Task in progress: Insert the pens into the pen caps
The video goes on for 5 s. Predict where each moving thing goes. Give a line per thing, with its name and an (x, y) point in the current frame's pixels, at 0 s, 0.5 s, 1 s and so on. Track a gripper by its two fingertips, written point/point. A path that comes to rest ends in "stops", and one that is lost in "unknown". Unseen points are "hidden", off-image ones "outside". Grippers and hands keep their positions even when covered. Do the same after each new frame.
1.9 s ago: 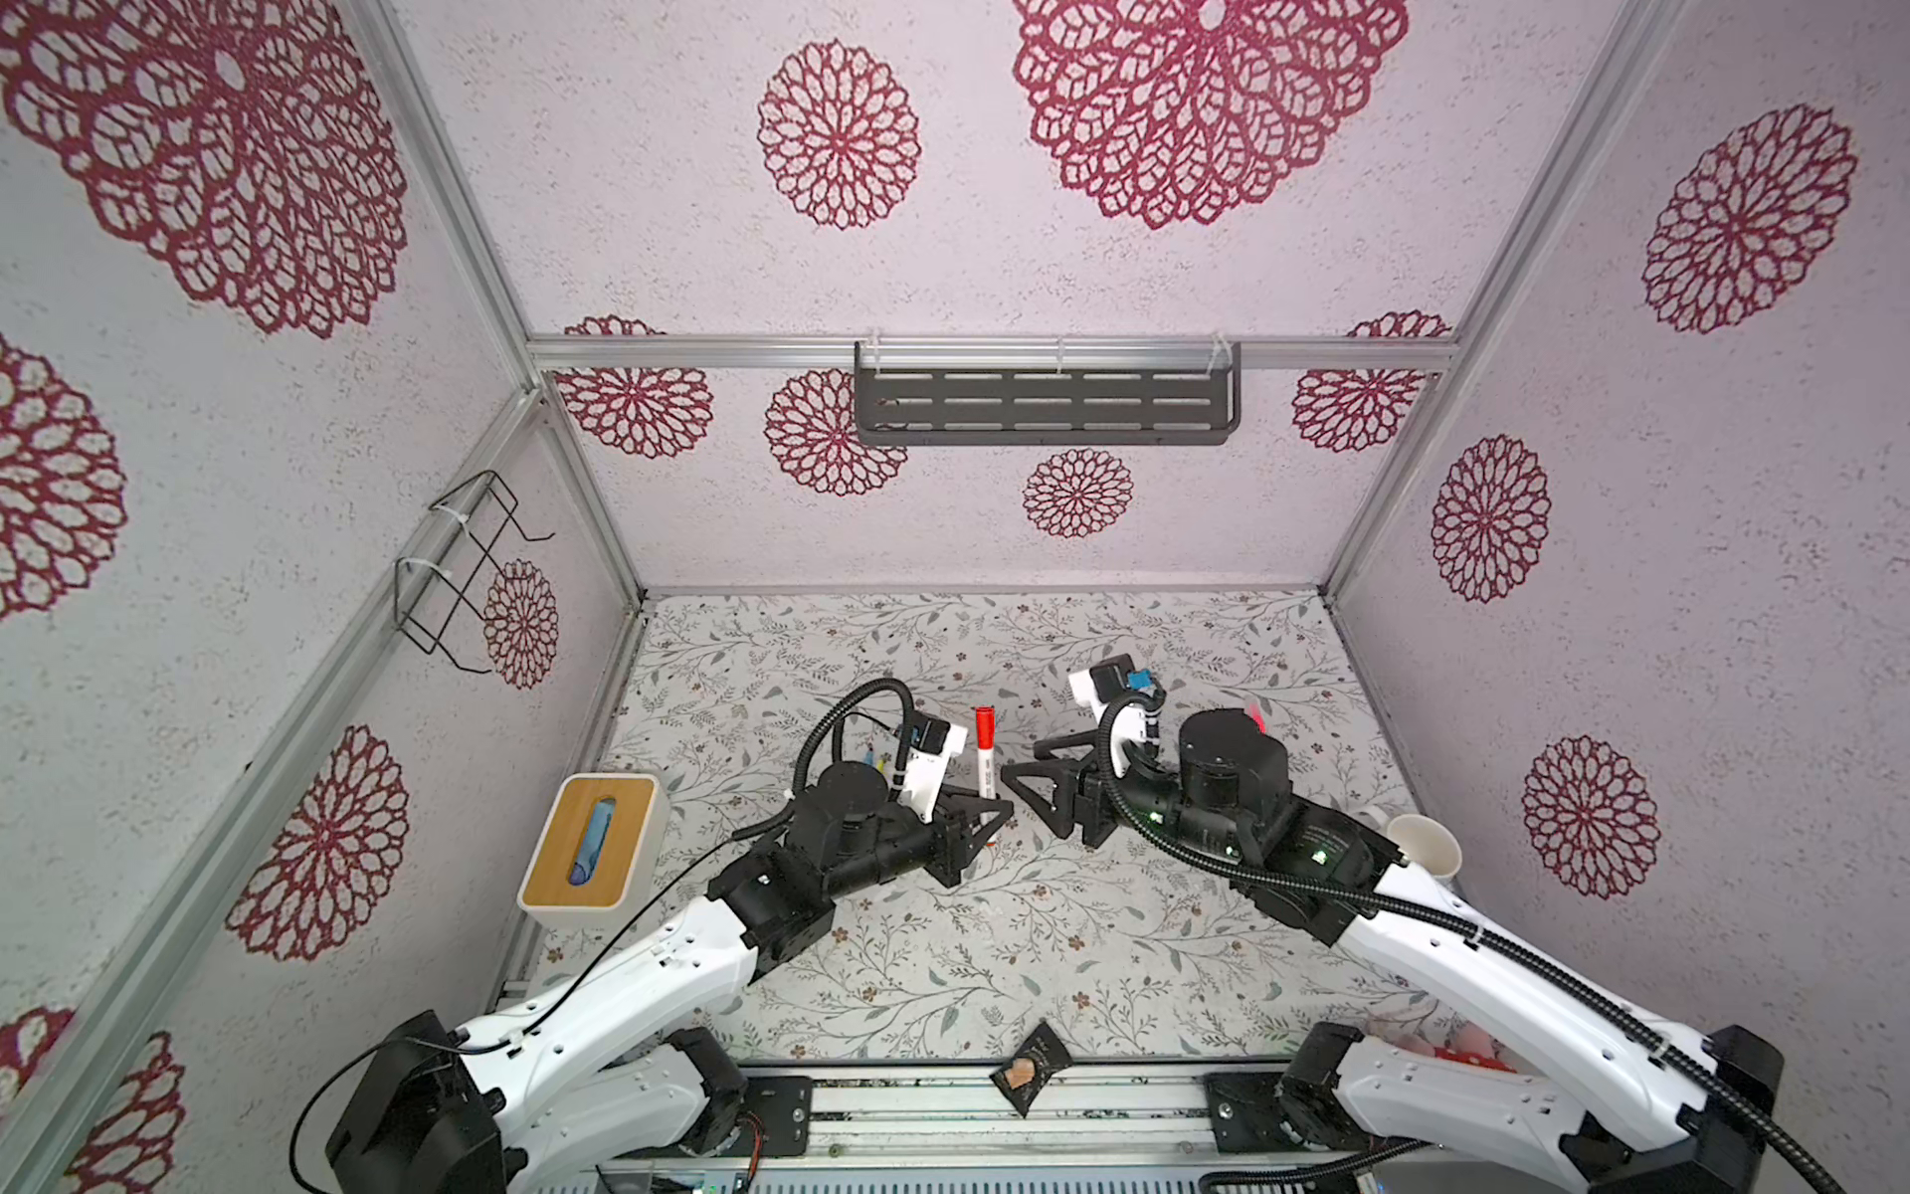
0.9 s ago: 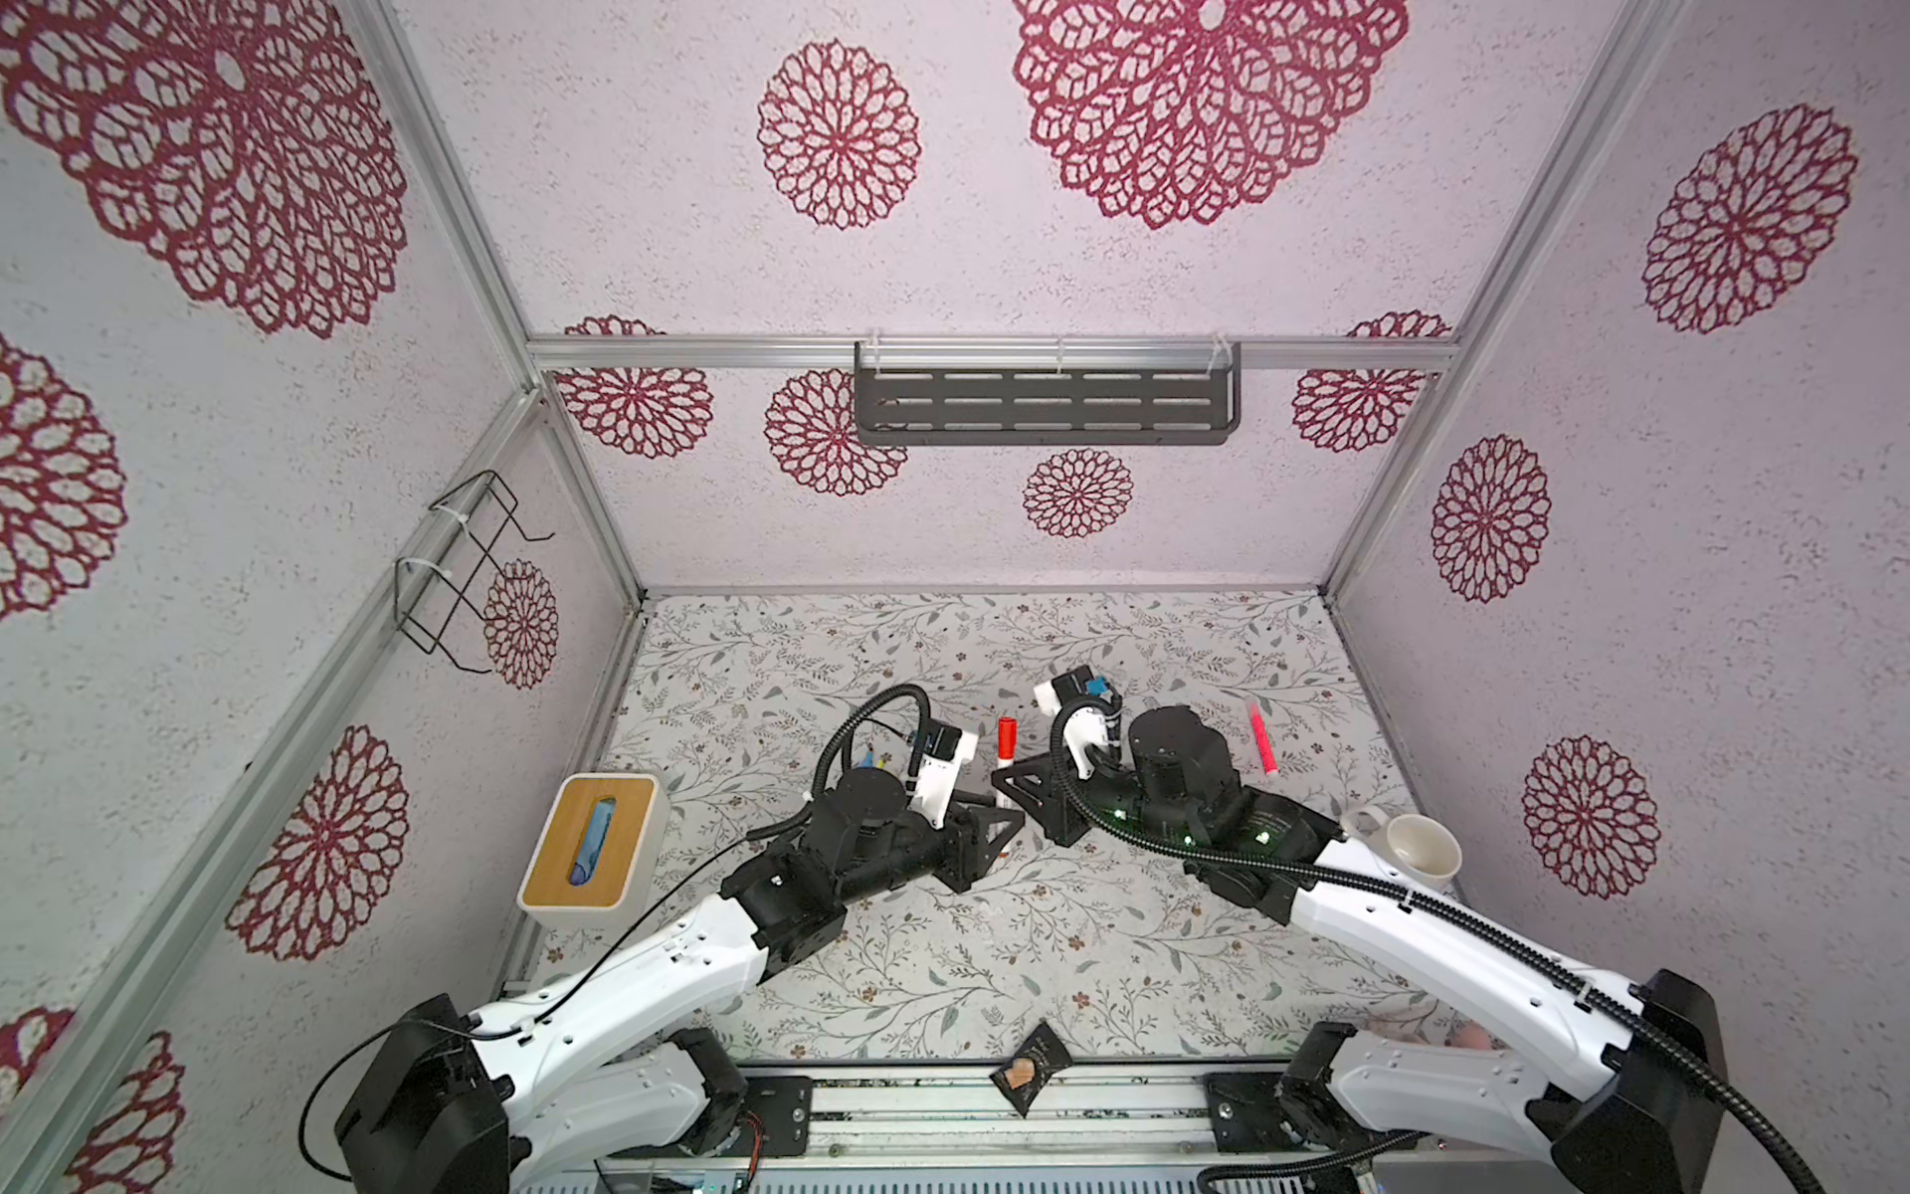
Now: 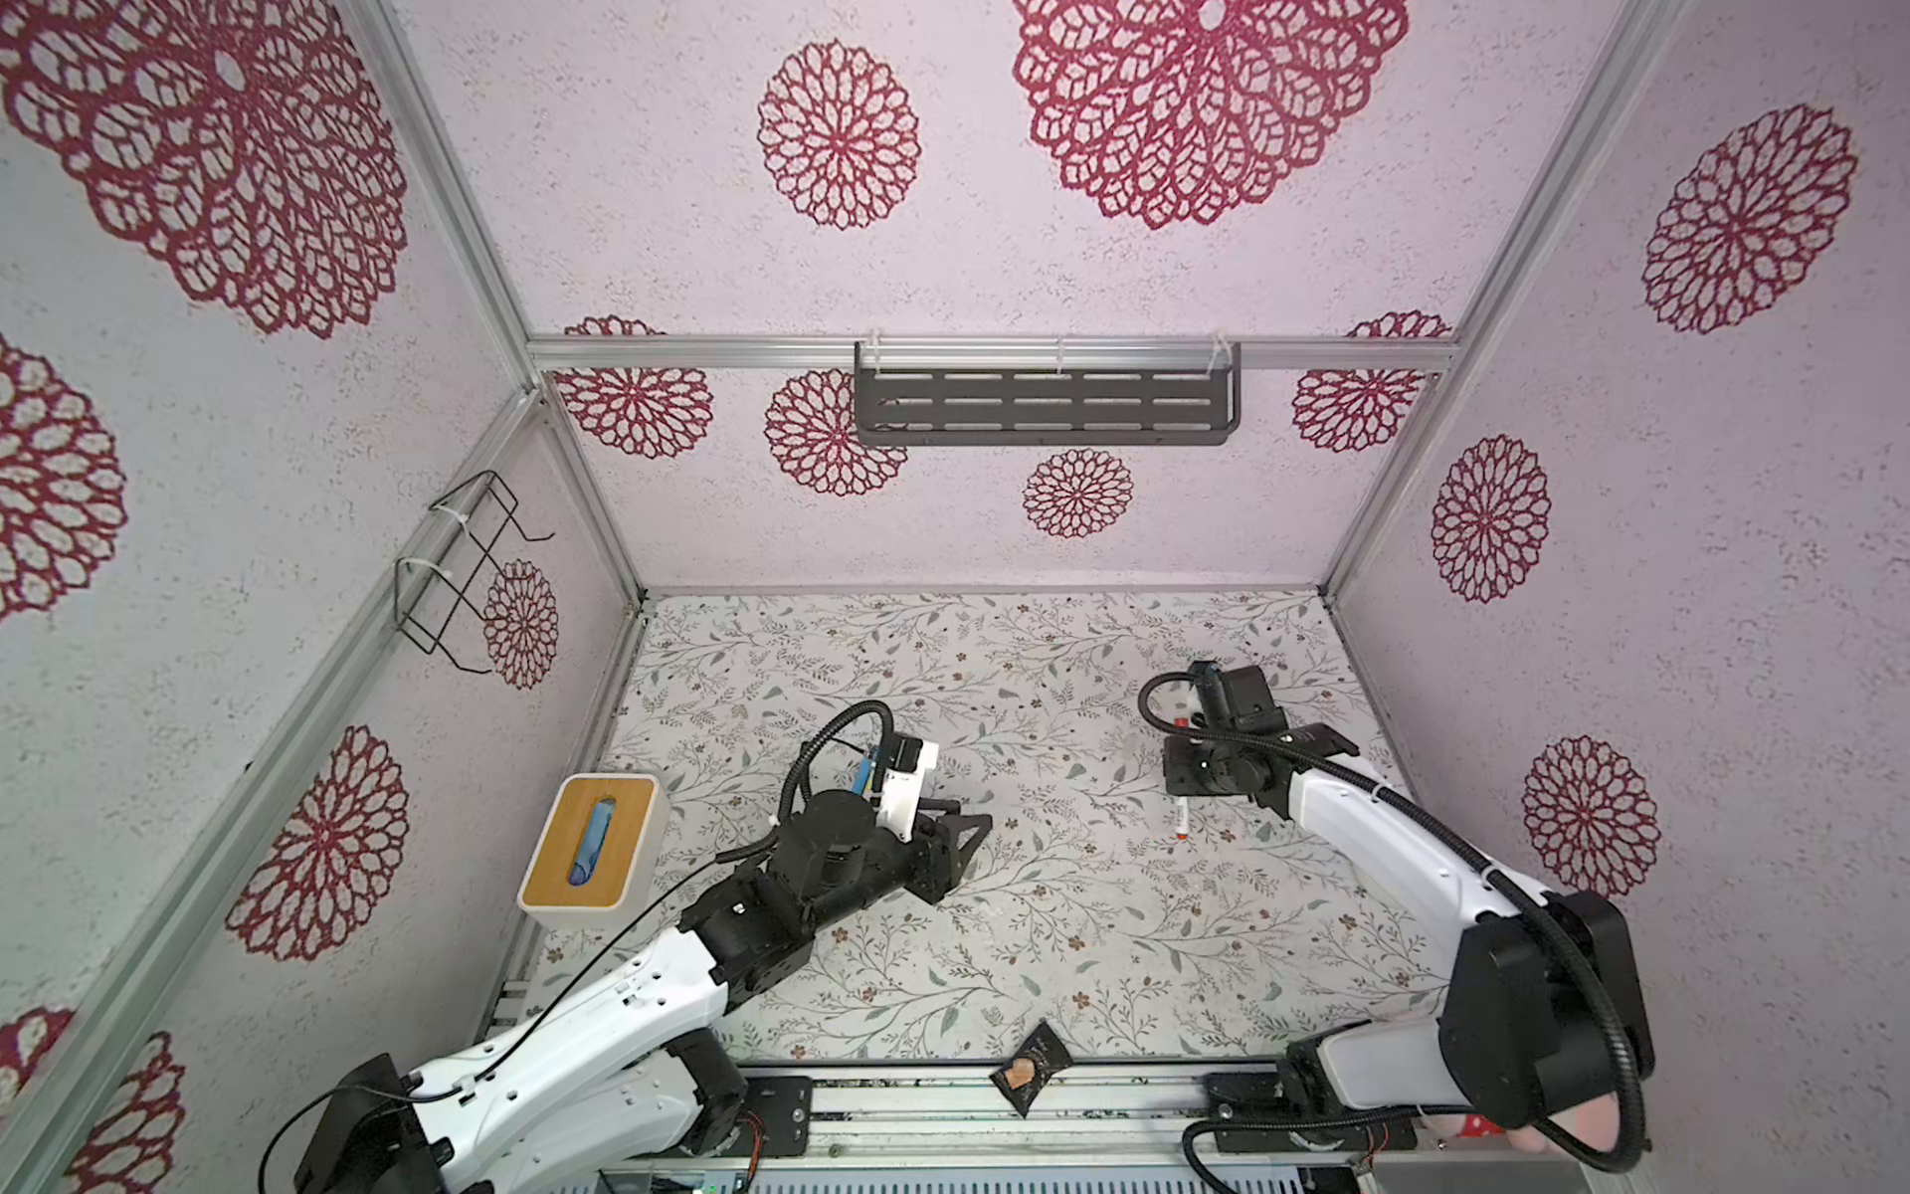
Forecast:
white pen with red cap: (1179, 773) (1213, 761) (1225, 745) (1245, 737) hidden hidden hidden hidden (1245, 737) stops
robot's left gripper: (961, 809)/(990, 823) (946, 815)/(975, 828) (932, 817)/(962, 829) (929, 817)/(960, 829) (932, 809)/(964, 820) (899, 801)/(933, 802) (872, 809)/(905, 805) (863, 803)/(893, 798) stops
robot's right gripper: (1175, 762)/(1183, 762) (1208, 740)/(1216, 739) (1219, 730)/(1228, 728) (1227, 728)/(1255, 722) (1209, 708)/(1242, 701) (1165, 728)/(1198, 725) (1148, 770)/(1178, 770) (1145, 779)/(1174, 780) (1146, 786)/(1174, 788) (1146, 803)/(1174, 805) (1147, 809)/(1176, 812)

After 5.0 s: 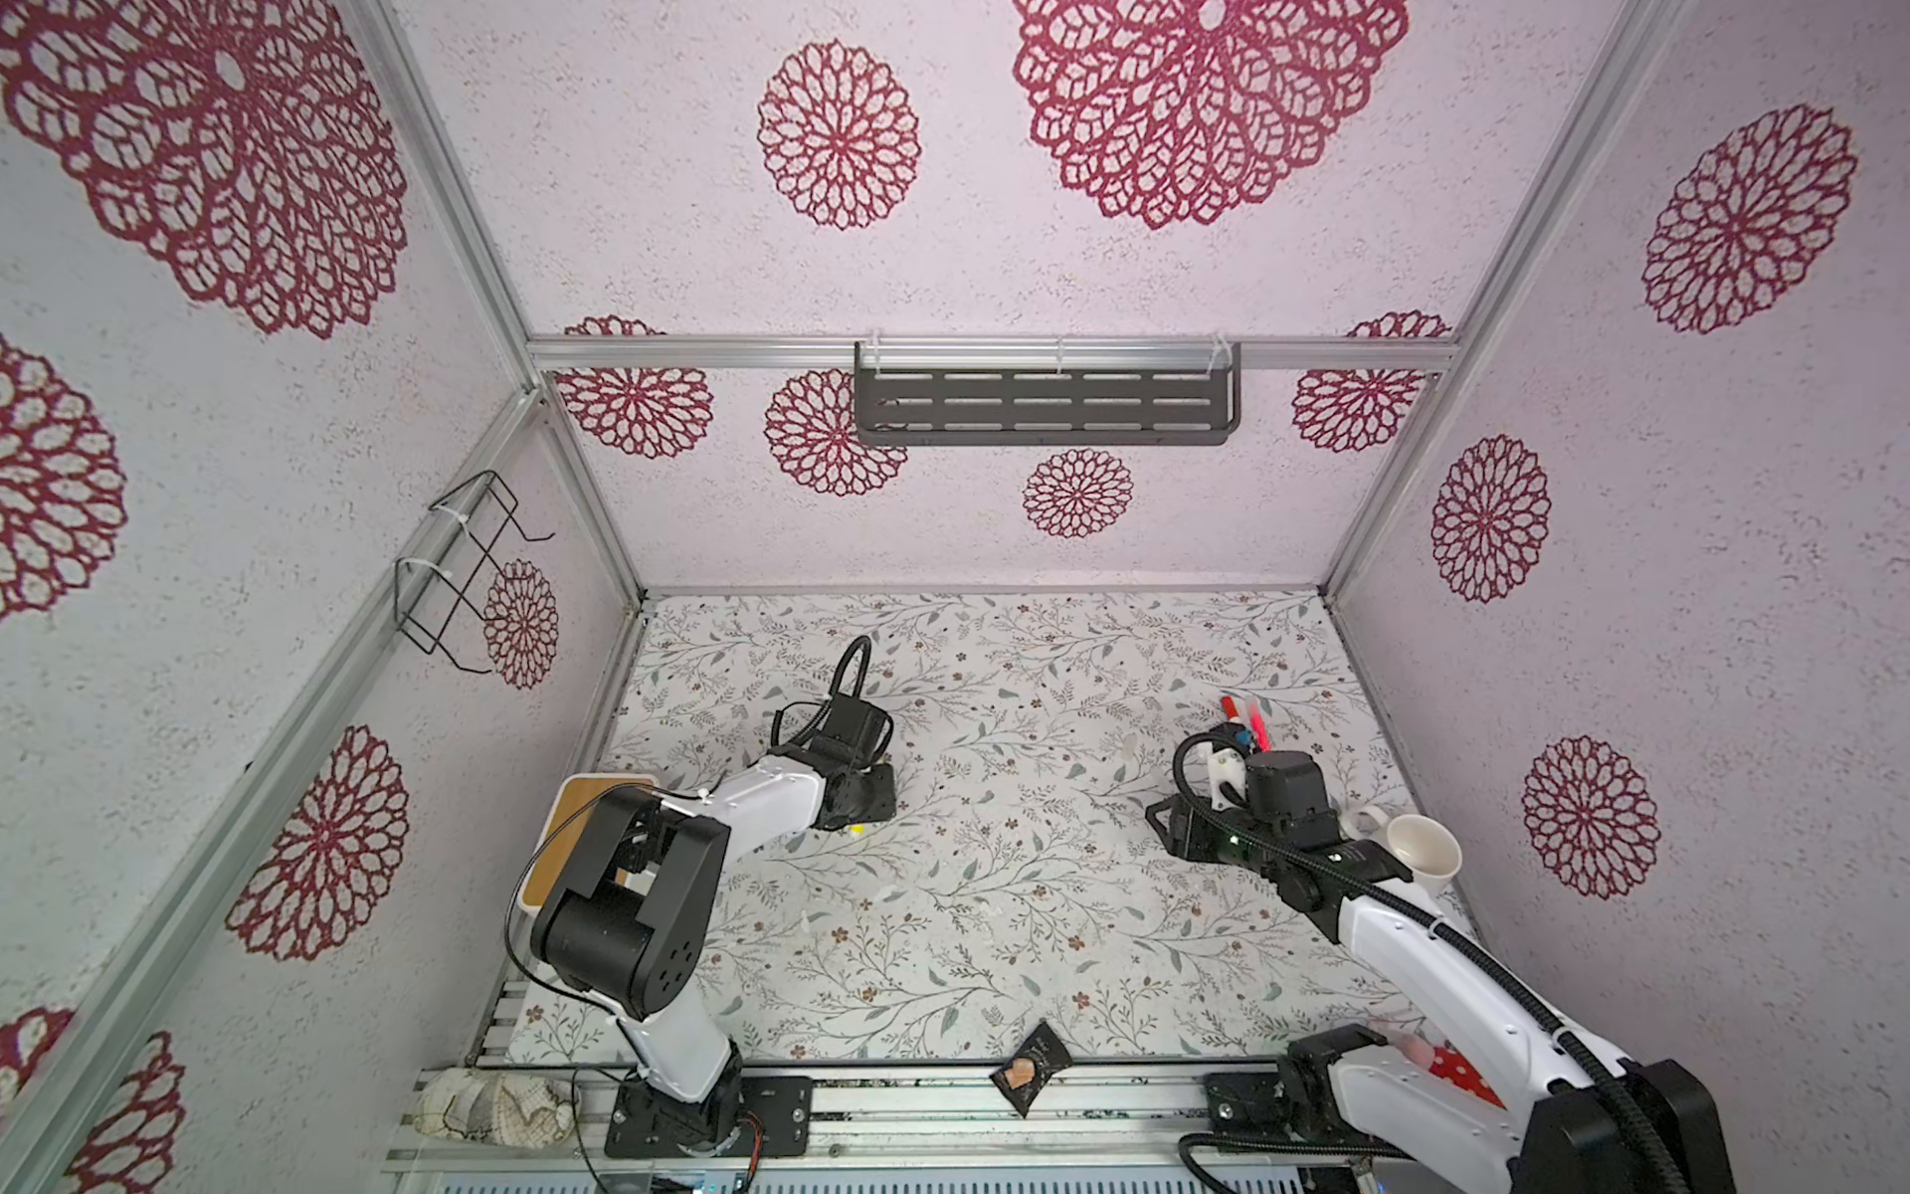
yellow highlighter pen: (871, 788) (877, 788) (909, 797) (941, 806) (969, 812) (979, 814) stops
robot's left gripper: (856, 803)/(882, 800) (864, 807)/(886, 805) (886, 805)/(898, 804) (929, 833)/(939, 834) (963, 821)/(973, 823) (974, 820)/(983, 823) (980, 821)/(990, 824) (985, 822)/(994, 825) (986, 827)/(1001, 833) (991, 833)/(1008, 840) (997, 841)/(1005, 844)
robot's right gripper: (1147, 809)/(1176, 812) (1150, 805)/(1178, 808) (1152, 803)/(1179, 806) (1148, 805)/(1175, 809) (1088, 813)/(1110, 814) (1025, 796)/(1045, 794) (989, 796)/(1008, 793) (972, 793)/(987, 791) stops

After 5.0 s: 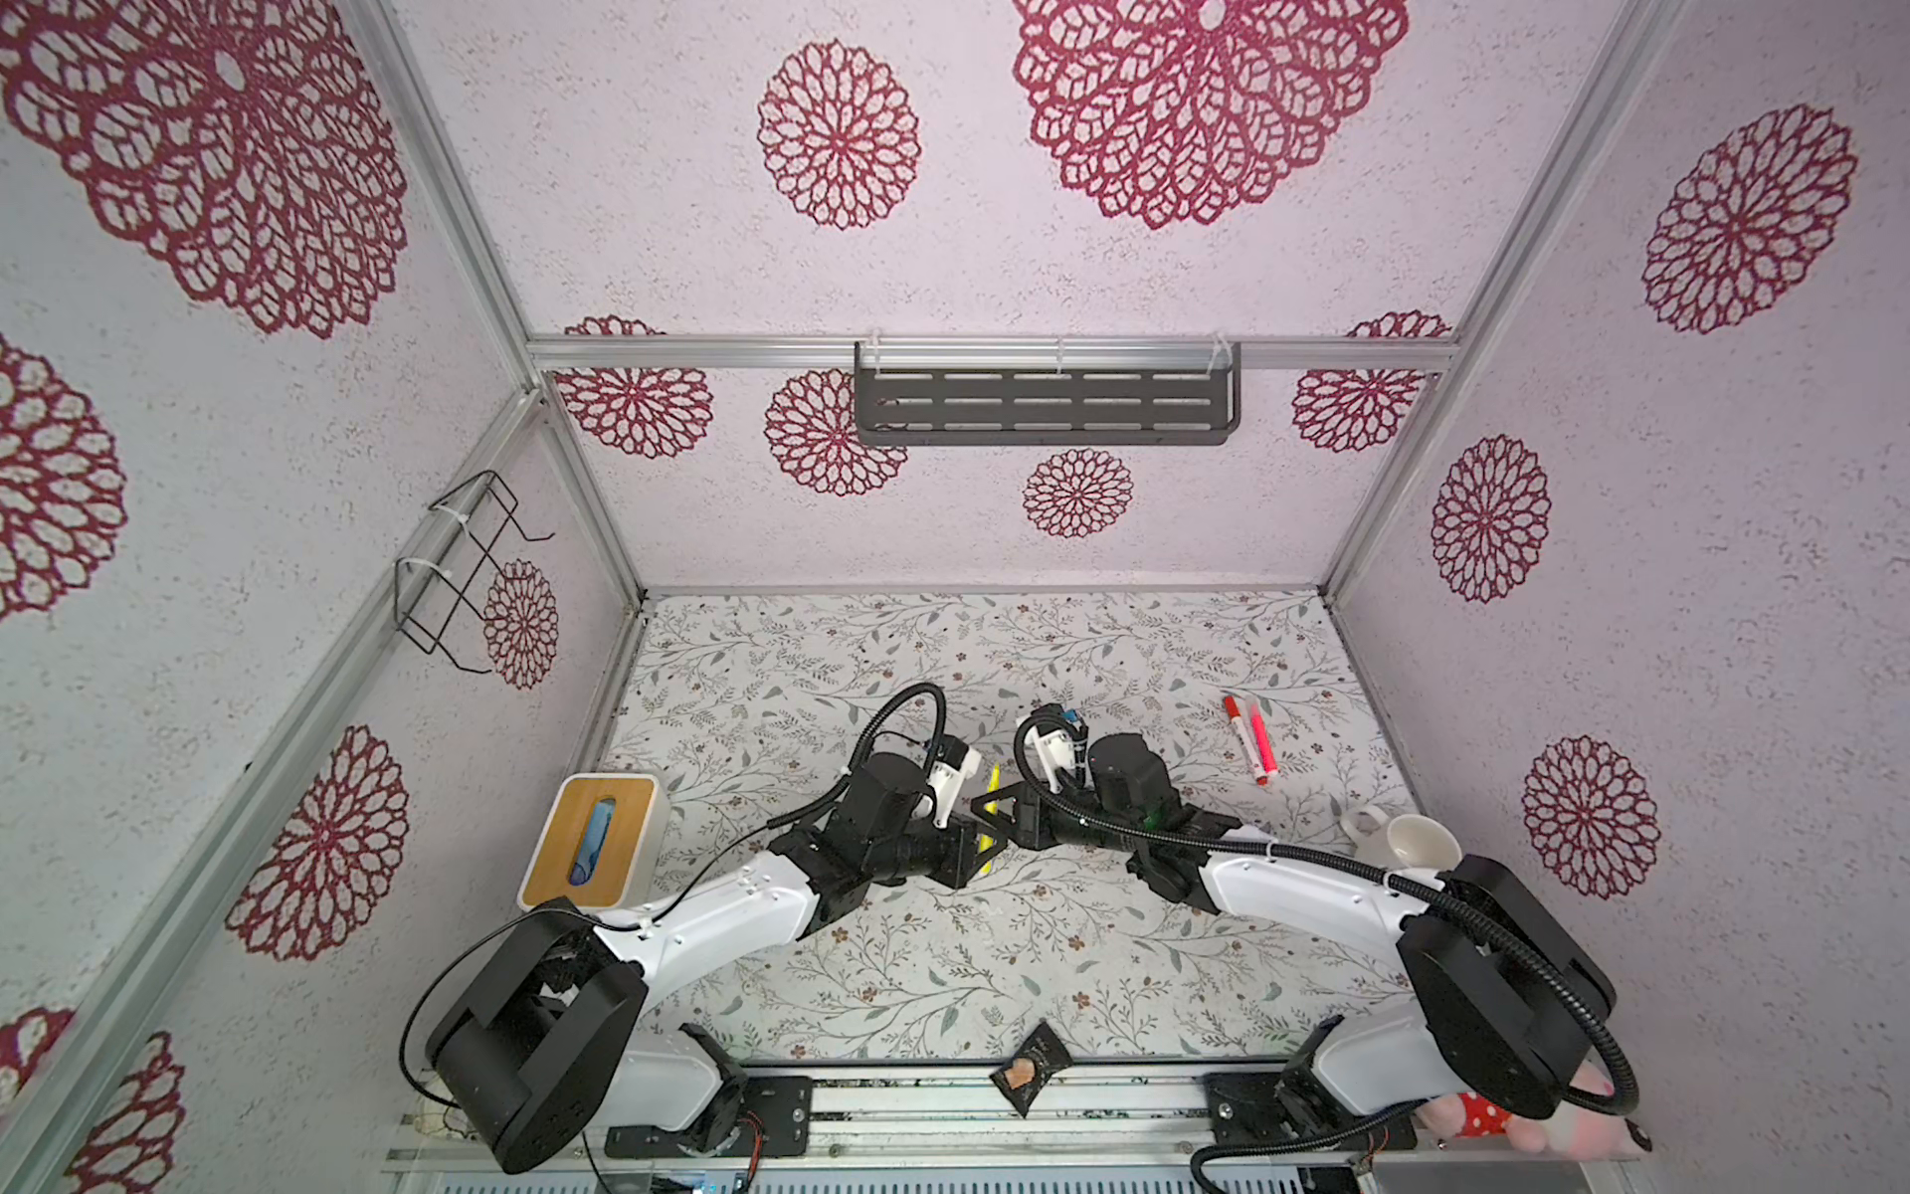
robot's right gripper: (972, 802)/(978, 801) (973, 796)/(990, 792) (1016, 780)/(1044, 776) (1119, 746)/(1155, 750) (1143, 759)/(1180, 757) (1147, 760)/(1178, 758) (1145, 765)/(1172, 762) (1149, 772)/(1173, 770) (1150, 771)/(1160, 769) (1144, 779)/(1152, 778) (1132, 737)/(1140, 737)

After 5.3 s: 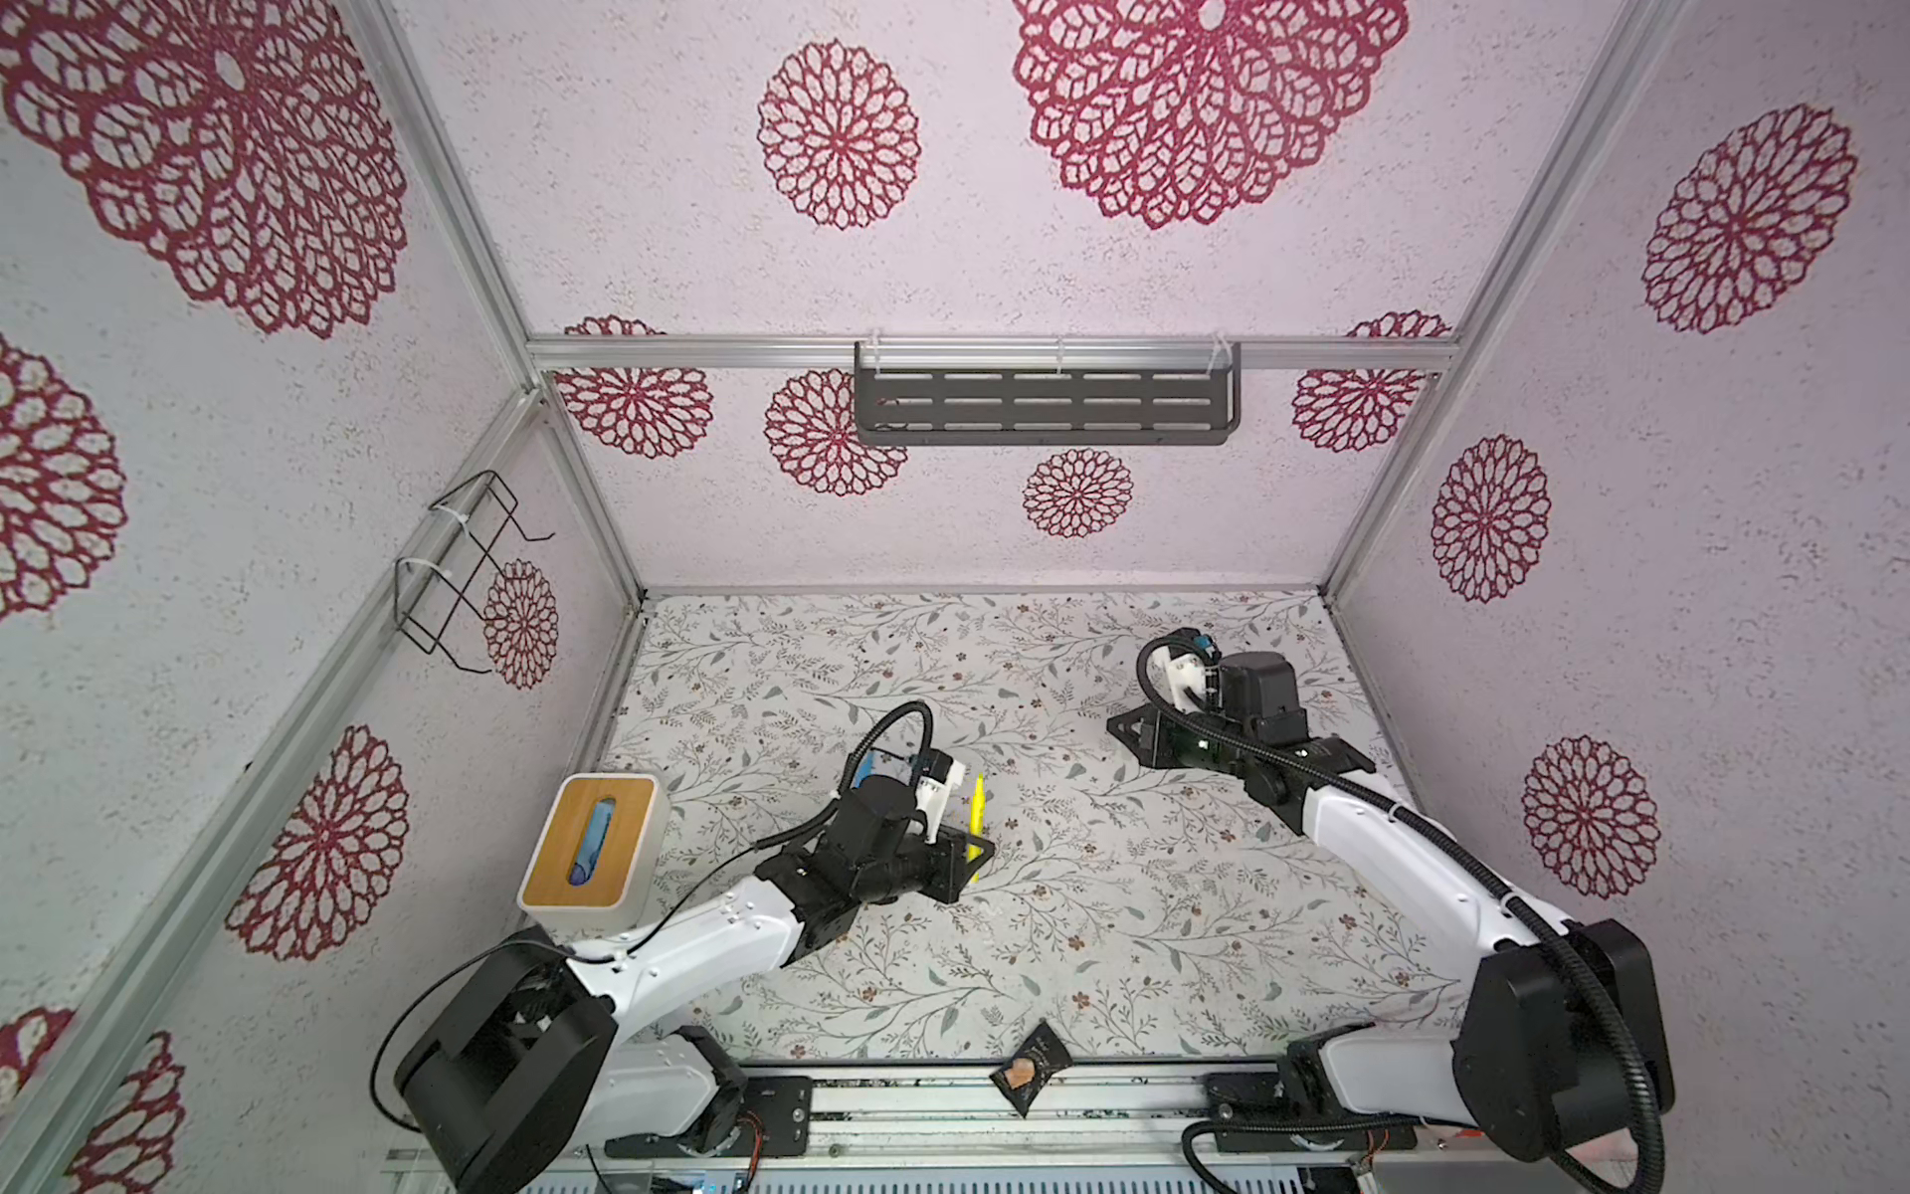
yellow highlighter pen: (976, 827) (1021, 834) (1031, 831) (1032, 825) (1035, 824) (1036, 822) (1034, 823) (1033, 826) (1037, 819) stops
clear pen cap: (1110, 734) (1073, 732) (1057, 736) (1047, 742) (1041, 745) (1038, 748) (1037, 755) (1036, 763) (1038, 756) stops
robot's left gripper: (983, 848)/(992, 851) (1034, 850)/(1043, 854) (1040, 851)/(1049, 856) (1043, 846)/(1051, 851) (1045, 842)/(1054, 846) (1044, 839)/(1053, 844) (1042, 839)/(1051, 844) (1044, 841)/(1052, 846) (1054, 846)/(1060, 852) (1059, 824)/(1065, 832) (1050, 819)/(1057, 827)
robot's right gripper: (1111, 722)/(1117, 722) (1071, 721)/(1076, 720) (1054, 724)/(1059, 723) (1047, 731)/(1051, 730) (1042, 733)/(1045, 732) (1039, 737)/(1043, 736) (1034, 747)/(1038, 745) (1037, 759)/(1041, 756) (1035, 766)/(1037, 760) (1032, 808)/(1031, 787) (1065, 798)/(1077, 761)

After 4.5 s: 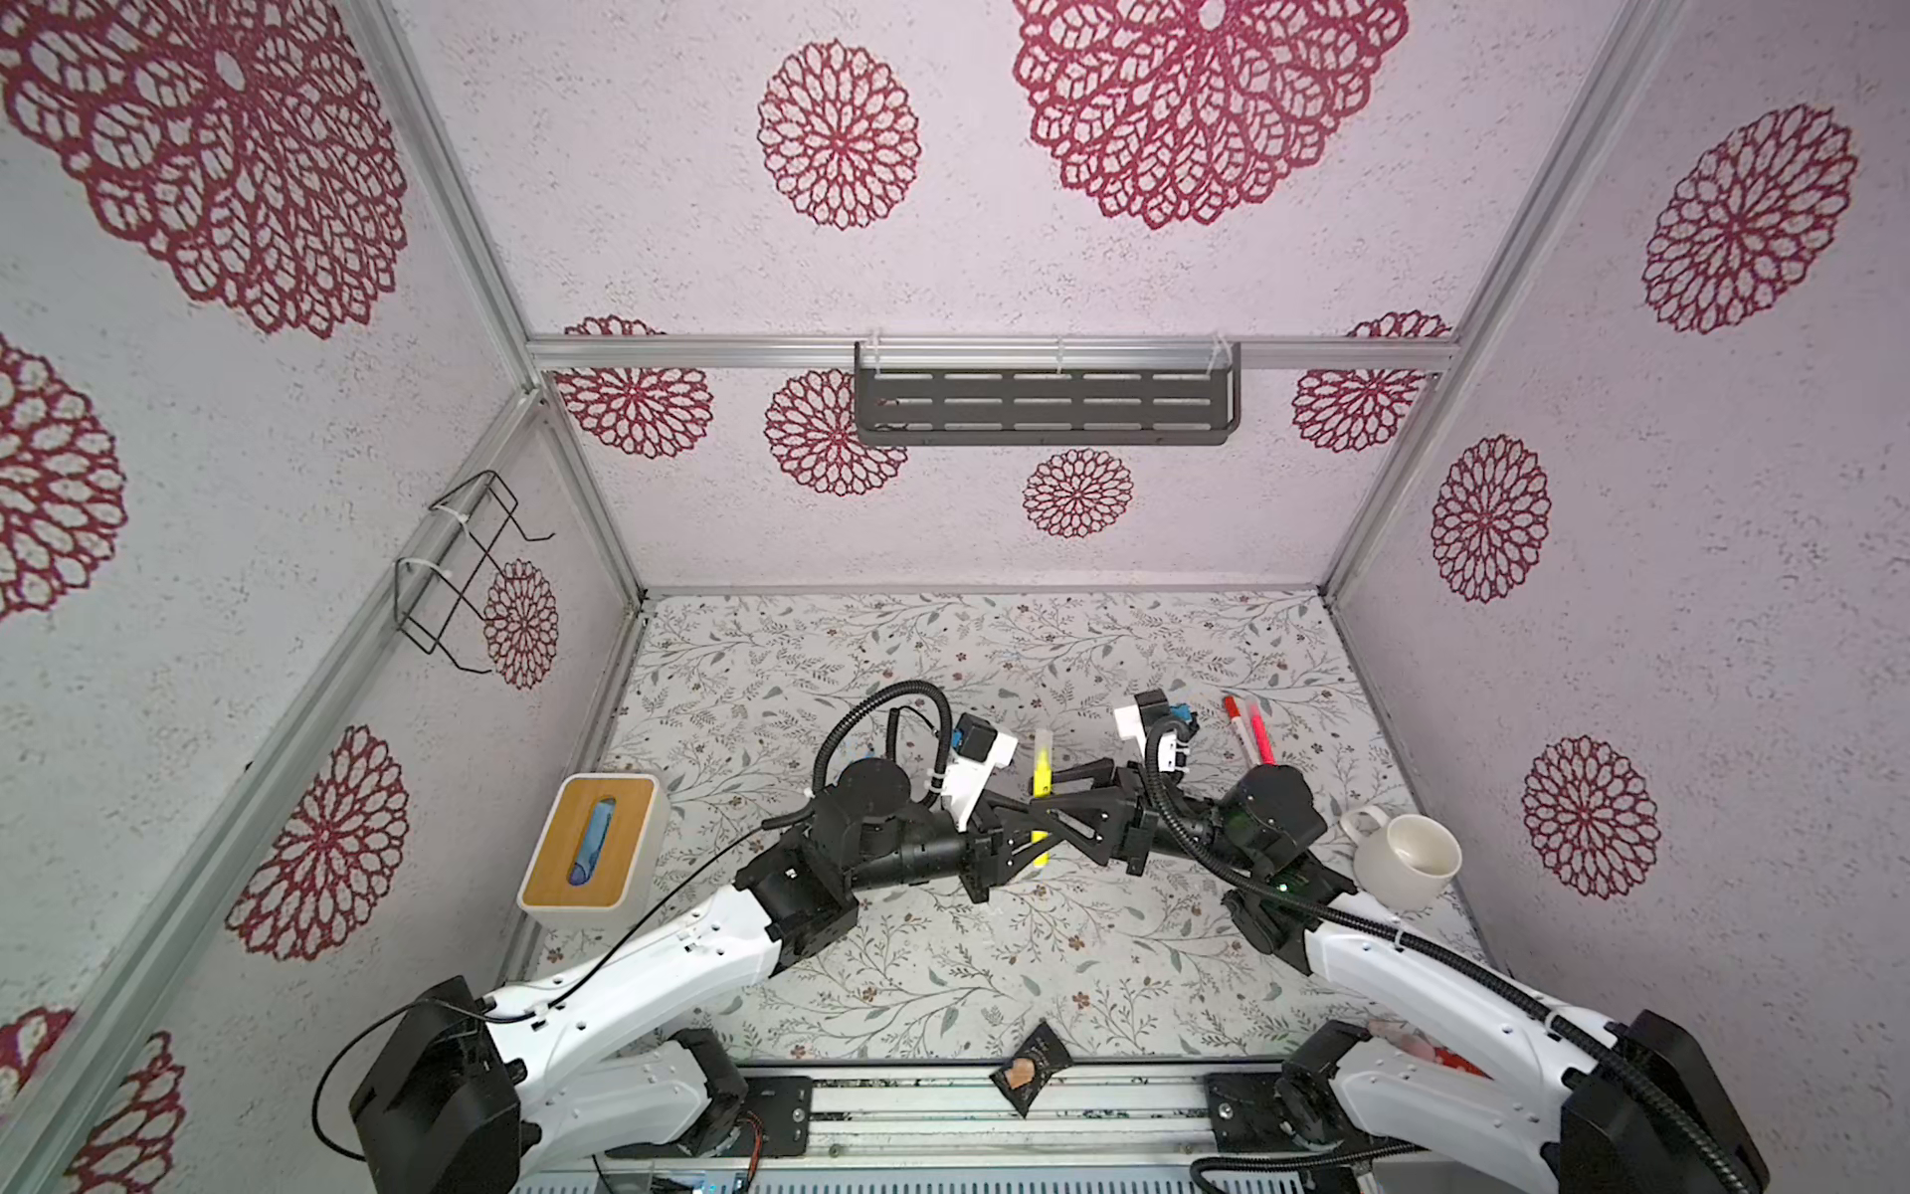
yellow highlighter pen: (1042, 809) (1033, 807) (1033, 810) (1036, 816) (1036, 818) (1034, 821) (1033, 824) (1021, 834) (1008, 841) (988, 836) (971, 824)
clear pen cap: (1042, 746) (1035, 746) (1038, 752) (1043, 761) (1045, 764) (1043, 768) (1042, 773) (1030, 783) (1016, 790) (993, 785) (972, 773)
robot's left gripper: (1059, 824)/(1065, 832) (1050, 819)/(1057, 827) (1043, 829)/(1052, 836) (1043, 831)/(1052, 839) (1045, 829)/(1055, 837) (1046, 830)/(1056, 837) (1042, 834)/(1052, 841) (1029, 836)/(1039, 843) (1016, 859)/(1025, 865) (990, 854)/(1000, 859) (983, 850)/(992, 854)
robot's right gripper: (1032, 808)/(1031, 787) (1065, 798)/(1077, 761) (1058, 721)/(1092, 696) (1036, 727)/(1061, 708) (1025, 729)/(1045, 715) (1014, 738)/(1025, 729) (1007, 745)/(1012, 741) (995, 750)/(1002, 746) (987, 772)/(994, 768) (963, 771)/(970, 768) (955, 760)/(963, 757)

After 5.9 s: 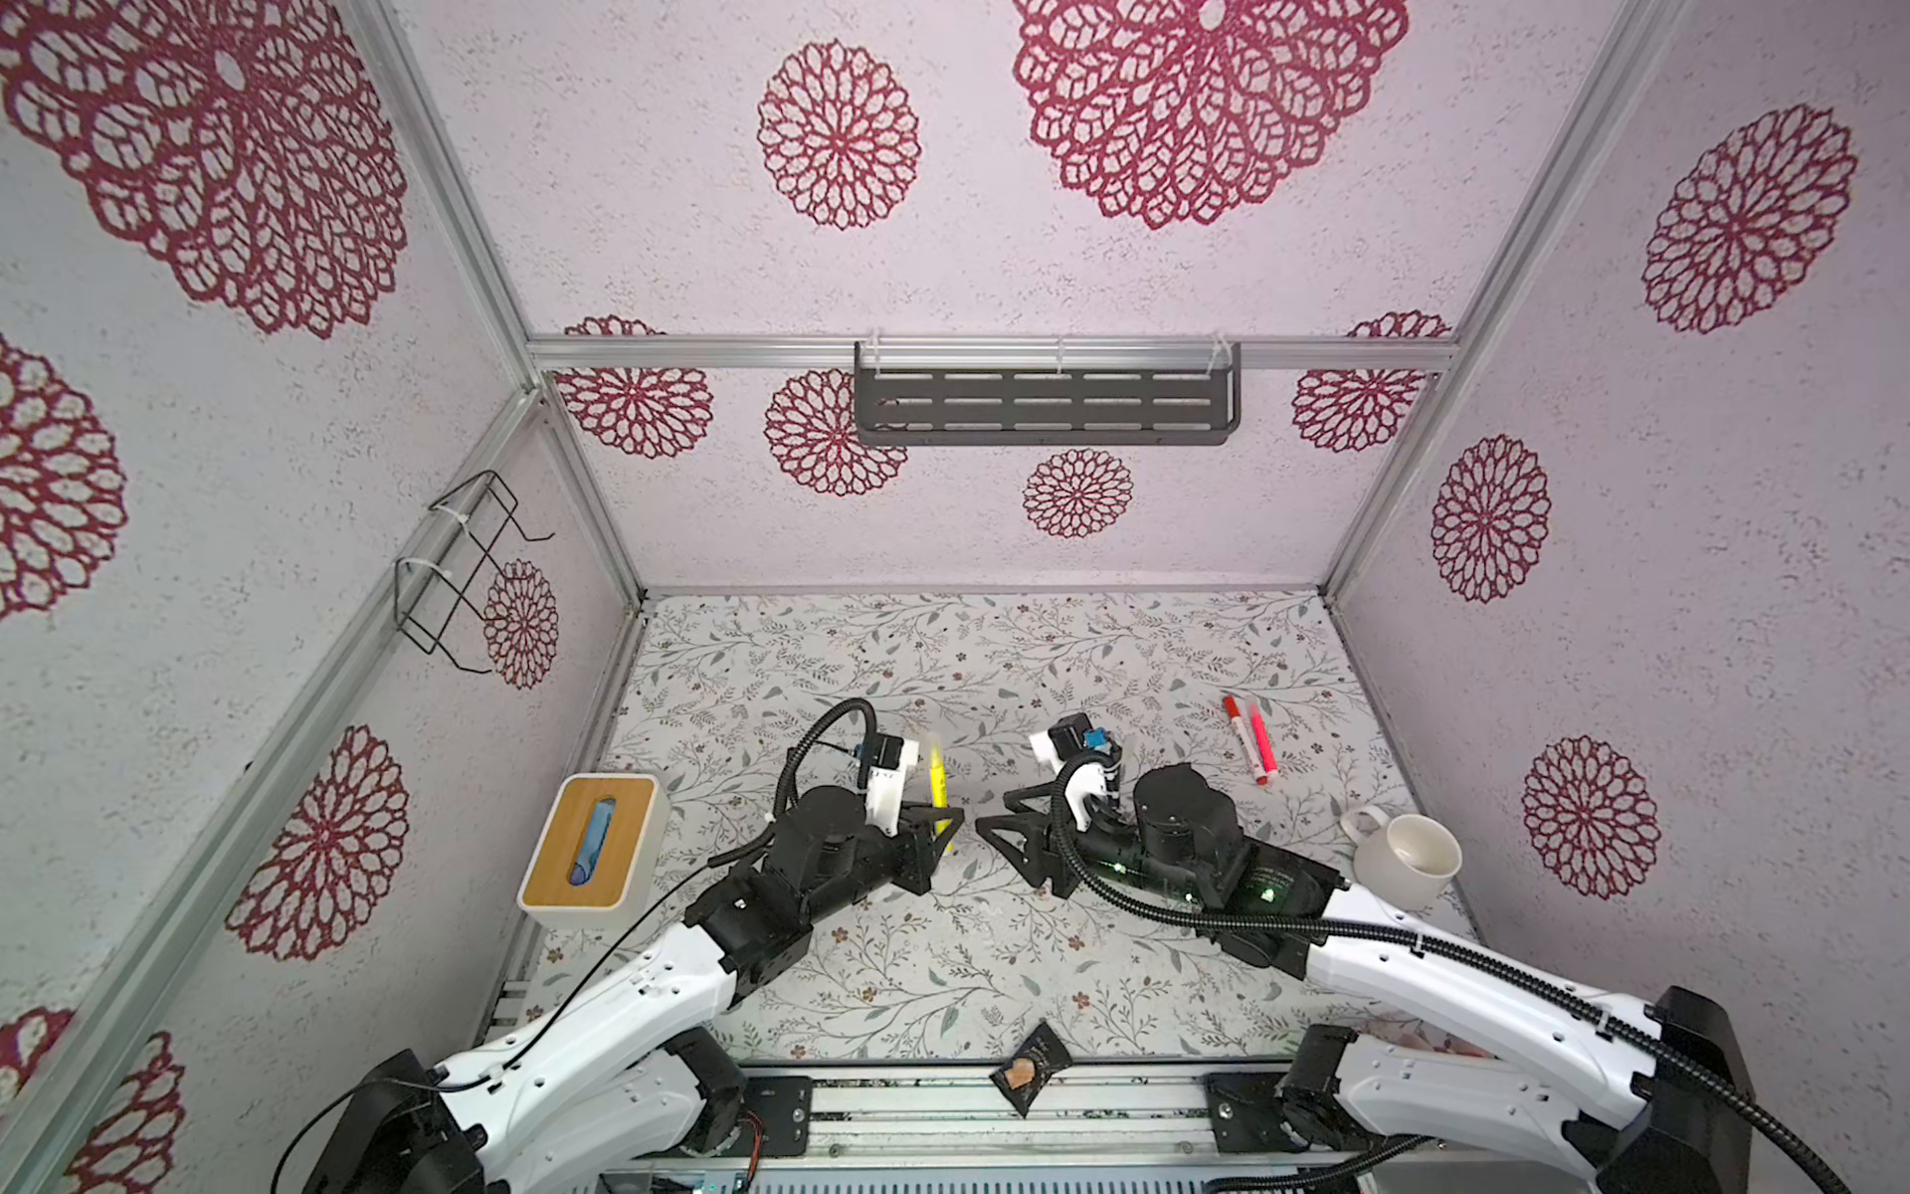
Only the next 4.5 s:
yellow highlighter pen: (940, 803) (960, 808) (977, 812) (984, 810) (1009, 799) (1040, 787) (1071, 776) (1137, 768) (1179, 760) (1200, 755)
clear pen cap: (934, 749) (957, 754) (977, 758) (984, 756) (1011, 746) (1044, 734) (1077, 722) (1138, 717) hidden hidden
robot's left gripper: (951, 812)/(961, 816) (976, 820)/(986, 825) (990, 822)/(1000, 827) (998, 821)/(1008, 827) (1001, 822)/(1011, 828) (994, 818)/(1018, 832) (963, 804)/(992, 817) (944, 803)/(975, 814) (937, 805)/(967, 815) (927, 807)/(958, 817)
robot's right gripper: (979, 819)/(1003, 796) (981, 813)/(1006, 792) (979, 809)/(1000, 790) (974, 800)/(986, 789) (976, 796)/(983, 789) (981, 794)/(988, 788) (1048, 766)/(1057, 763) (1135, 751)/(1145, 751) (1181, 742)/(1192, 742) (1200, 741)/(1210, 740)

